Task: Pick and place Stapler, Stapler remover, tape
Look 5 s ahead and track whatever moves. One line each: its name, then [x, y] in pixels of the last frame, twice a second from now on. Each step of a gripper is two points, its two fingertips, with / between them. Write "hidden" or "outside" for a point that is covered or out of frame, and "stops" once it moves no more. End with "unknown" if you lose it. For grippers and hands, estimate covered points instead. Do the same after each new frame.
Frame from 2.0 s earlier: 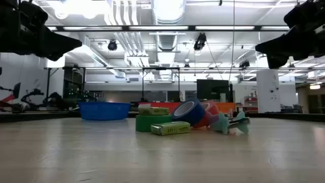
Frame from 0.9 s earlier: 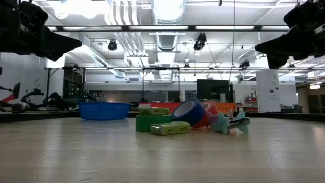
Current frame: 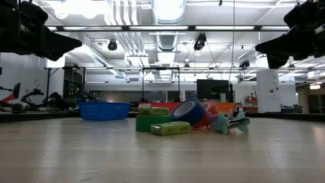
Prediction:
robot's right gripper: [256, 49]/[256, 49] [256, 49]/[256, 49] [252, 21]/[252, 21] [247, 30]/[247, 30] [214, 41]/[214, 43] [188, 72]/[194, 74] [195, 91]/[200, 90] [194, 95]/[199, 94] [198, 105]/[202, 104] [201, 109]/[204, 107] [203, 109]/[204, 108]

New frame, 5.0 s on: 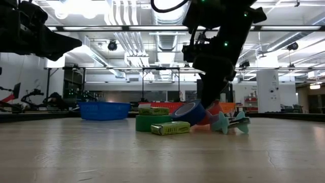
red tape roll: [209, 113] [199, 98] [192, 86] [201, 94] [209, 103] hidden hidden hidden hidden hidden hidden
blue tape roll: [189, 114] [180, 110] stops
robot's right gripper: [203, 109]/[204, 108] [194, 93]/[195, 92] [191, 81]/[192, 81] [200, 86]/[201, 85] [210, 98]/[211, 98] [212, 104]/[214, 103] [211, 105]/[216, 103] [197, 97]/[204, 94] [173, 92]/[177, 93] [170, 102]/[174, 103] [170, 115]/[175, 115]

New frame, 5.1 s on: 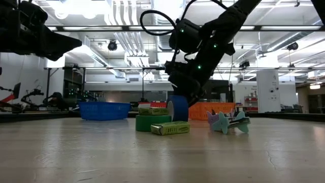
red tape roll: hidden hidden [171, 96] [184, 84] [198, 83] [207, 93] hidden hidden hidden hidden hidden
robot's right gripper: [171, 117]/[175, 116] [173, 119]/[175, 119] [170, 103]/[171, 103] [182, 78]/[184, 78] [202, 74]/[204, 74] [210, 89]/[212, 88] [214, 99]/[216, 98] [215, 102]/[217, 101] [213, 102]/[215, 101] [213, 102]/[215, 101] [212, 101]/[218, 98]

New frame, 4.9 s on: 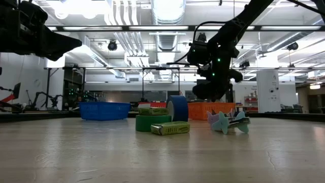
blue tape roll: [178, 110] [178, 110] [178, 110] [178, 110] [178, 110] [178, 110] [179, 111] [185, 112] [188, 107] [190, 94] [196, 91]
robot's right gripper: [213, 102]/[217, 99] [200, 98]/[207, 94] [175, 93]/[183, 96] [162, 76]/[173, 88] [162, 68]/[181, 90] [166, 84]/[188, 102] [168, 96]/[187, 107] [177, 108]/[190, 114] [185, 103]/[190, 105] [185, 87]/[190, 88] [193, 70]/[198, 70]

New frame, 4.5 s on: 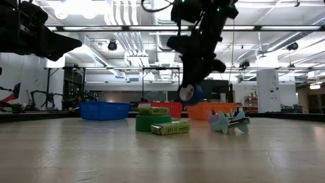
blue tape roll: [190, 94] [196, 91] [202, 88] hidden hidden hidden hidden hidden hidden hidden hidden
robot's right gripper: [185, 87]/[190, 88] [193, 70]/[198, 70] [197, 84]/[201, 83] [198, 94]/[203, 93] [197, 95]/[205, 92] [196, 94]/[204, 91] [174, 89]/[181, 89] [152, 66]/[150, 70] [159, 96]/[153, 96] [157, 106]/[149, 103] [160, 118]/[151, 115]

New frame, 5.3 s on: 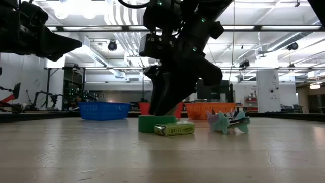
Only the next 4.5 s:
green tape roll: [157, 124] [170, 111] [169, 115] [168, 119] [167, 123] stops
green gum pack: hidden hidden hidden hidden [180, 110] [182, 111] [174, 100] [163, 86] [164, 96] hidden
robot's right gripper: [158, 116]/[152, 114] [167, 119]/[166, 118] [165, 114]/[163, 113] [174, 111]/[170, 109] [179, 109]/[176, 108] [182, 110]/[181, 110] [165, 86]/[165, 86] [158, 80]/[158, 80] [161, 95]/[162, 95] [163, 97]/[166, 97]

